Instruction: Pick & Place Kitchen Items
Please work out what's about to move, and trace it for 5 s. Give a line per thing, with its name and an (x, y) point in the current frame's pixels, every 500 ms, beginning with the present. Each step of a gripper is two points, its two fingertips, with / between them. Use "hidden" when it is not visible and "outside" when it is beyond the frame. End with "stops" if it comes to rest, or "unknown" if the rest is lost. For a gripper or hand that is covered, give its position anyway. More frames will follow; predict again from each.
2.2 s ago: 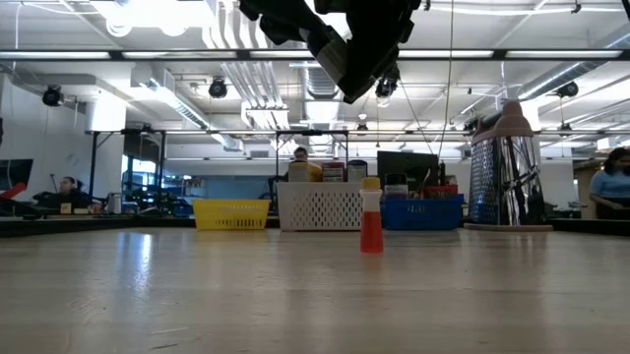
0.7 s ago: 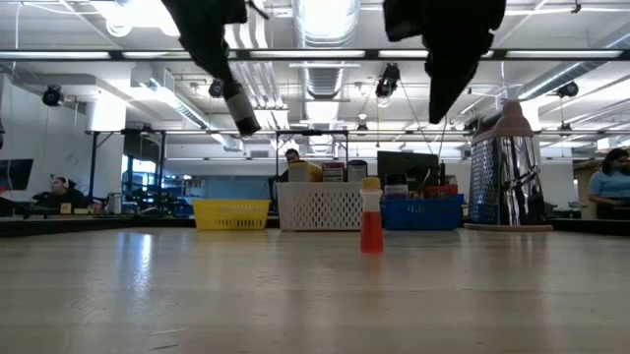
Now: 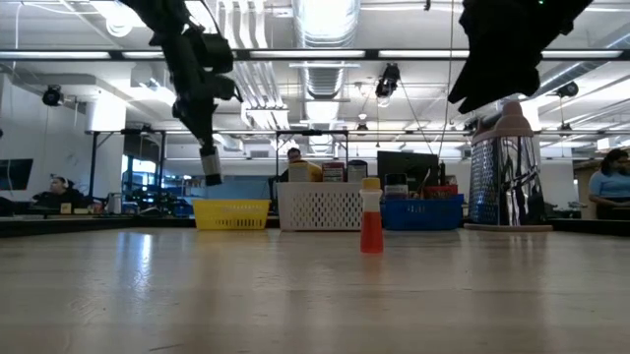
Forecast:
dark bottle with white label: (211, 162) (216, 180) (219, 192) (219, 195) stops
robot's left gripper: (205, 143)/(208, 142) (210, 159)/(214, 158) (216, 171)/(219, 170) (215, 182)/(219, 182) (217, 188)/(221, 187) (214, 189)/(220, 188) (214, 175)/(220, 174) (200, 122)/(208, 119) (197, 77)/(205, 67) (188, 80)/(185, 61) (188, 86)/(182, 70)
robot's right gripper: (448, 103)/(457, 112) (456, 107)/(464, 115) (459, 109)/(465, 116) (459, 110)/(464, 115) (458, 109)/(464, 115) (457, 109)/(464, 116) (458, 109)/(464, 115) (454, 98)/(461, 99) (467, 72)/(473, 71) (457, 75)/(464, 76) (425, 66)/(432, 69)

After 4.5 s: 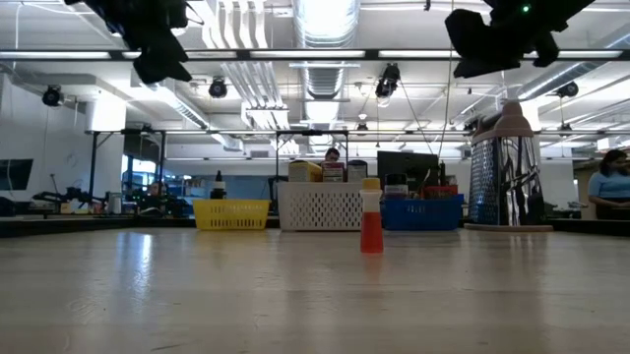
small red bottle with yellow cap: (371, 216) (371, 216) (371, 216) (371, 216) (371, 216) (371, 216) (371, 216) (371, 216) (372, 216) (374, 216) (369, 183)
robot's left gripper: (188, 80)/(185, 61) (188, 86)/(182, 70) (194, 87)/(186, 70) (206, 97)/(197, 83) (215, 97)/(208, 83) (228, 87)/(222, 74) (231, 89)/(226, 76) (232, 88)/(226, 76) (232, 88)/(226, 76) (232, 88)/(226, 76) (225, 96)/(219, 81)
robot's right gripper: (457, 75)/(464, 76) (425, 66)/(432, 69) (415, 80)/(421, 83) (424, 127)/(428, 132) (453, 160)/(458, 168) (431, 253)/(438, 254) (380, 278)/(395, 276) (376, 277)/(394, 272) (368, 267)/(386, 264) (372, 265)/(382, 263) (368, 238)/(373, 238)

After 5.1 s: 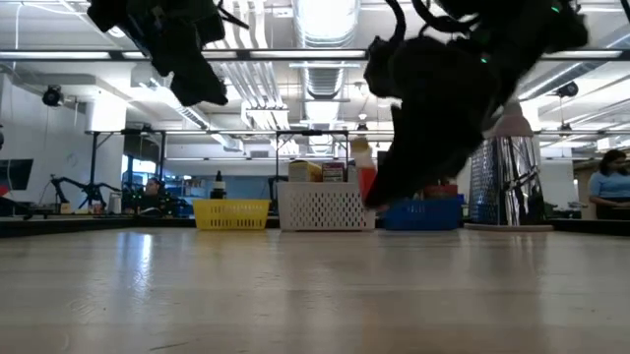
small red bottle with yellow cap: (368, 174) (404, 126) (411, 100) (411, 93) (411, 93) (410, 90) (408, 87) (411, 89) (410, 96) (402, 78) (401, 58)
robot's left gripper: (222, 103)/(217, 88) (283, 89)/(276, 69) (351, 95)/(341, 64) (381, 90)/(377, 57) (384, 100)/(392, 66) (339, 106)/(349, 76) (366, 87)/(380, 51) (366, 89)/(382, 56) (360, 96)/(376, 65) (366, 89)/(370, 58) (378, 57)/(375, 32)
robot's right gripper: (369, 212)/(372, 214) (418, 141)/(417, 147) (428, 123)/(426, 128) (422, 116)/(420, 121) (423, 123)/(421, 126) (423, 121)/(422, 122) (416, 110)/(415, 110) (430, 103)/(430, 103) (423, 123)/(421, 120) (413, 94)/(411, 96) (414, 78)/(412, 82)

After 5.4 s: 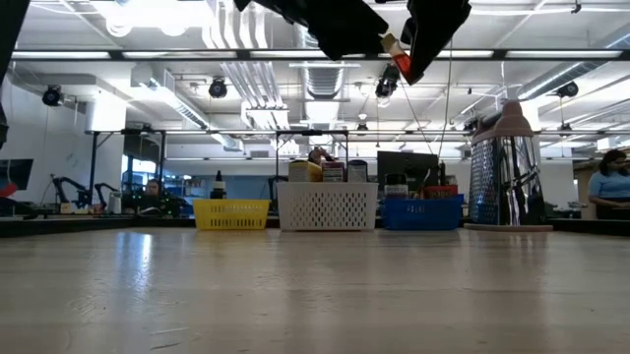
small red bottle with yellow cap: (401, 58) (399, 58) (398, 58) (398, 58) (393, 64) (360, 89) (274, 126) (236, 148) (237, 166) (248, 177) (259, 189)
robot's left gripper: (384, 50)/(380, 30) (387, 48)/(384, 29) (386, 48)/(383, 36) (386, 48)/(385, 40) (386, 47)/(386, 40) (349, 79)/(347, 73) (269, 105)/(269, 101) (230, 140)/(232, 138) (233, 159)/(235, 158) (252, 168)/(255, 167) (256, 177)/(258, 176)
robot's right gripper: (413, 78)/(411, 82) (411, 78)/(409, 81) (410, 77)/(408, 81) (409, 77)/(407, 81) (409, 78)/(407, 80) (417, 73)/(414, 82) (478, 113)/(478, 122) (466, 145)/(471, 150) (463, 149)/(468, 152) (465, 151)/(468, 154) (468, 158)/(472, 161)

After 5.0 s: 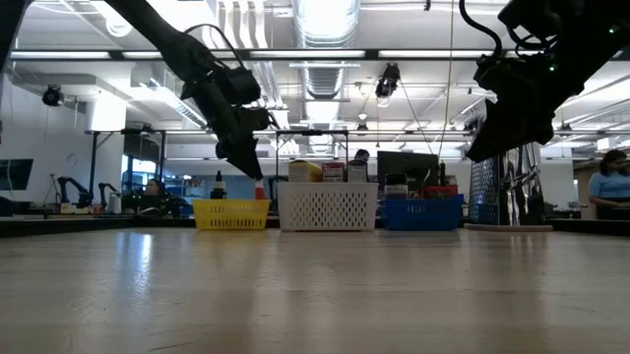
small red bottle with yellow cap: (259, 189) (259, 195) (257, 205) (256, 209) stops
robot's left gripper: (256, 177)/(258, 176) (256, 185)/(258, 184) (255, 191)/(257, 190) (256, 201)/(258, 200) (255, 202)/(258, 201) (266, 173)/(269, 171) (258, 94)/(261, 87) (212, 55)/(214, 40) (174, 66)/(176, 52) (140, 99)/(140, 86) (96, 59)/(86, 42)
robot's right gripper: (468, 158)/(472, 161) (467, 158)/(472, 161) (467, 158)/(472, 161) (468, 158)/(471, 160) (467, 157)/(471, 160) (465, 156)/(471, 160) (467, 104)/(467, 104) (522, 51)/(522, 51) (578, 22)/(578, 22) (590, 13)/(590, 13) (590, 13)/(590, 13)

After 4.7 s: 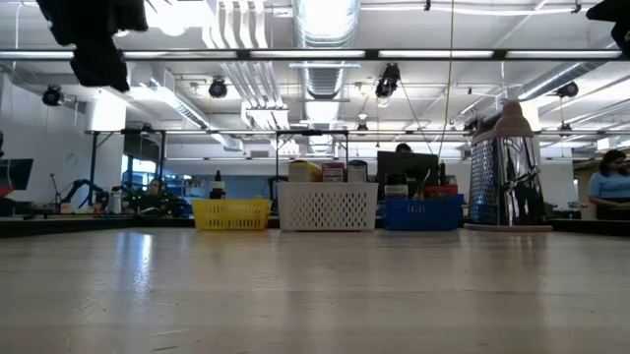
robot's left gripper: (124, 93)/(120, 77) (54, 43)/(43, 25) outside outside outside outside outside outside outside outside outside

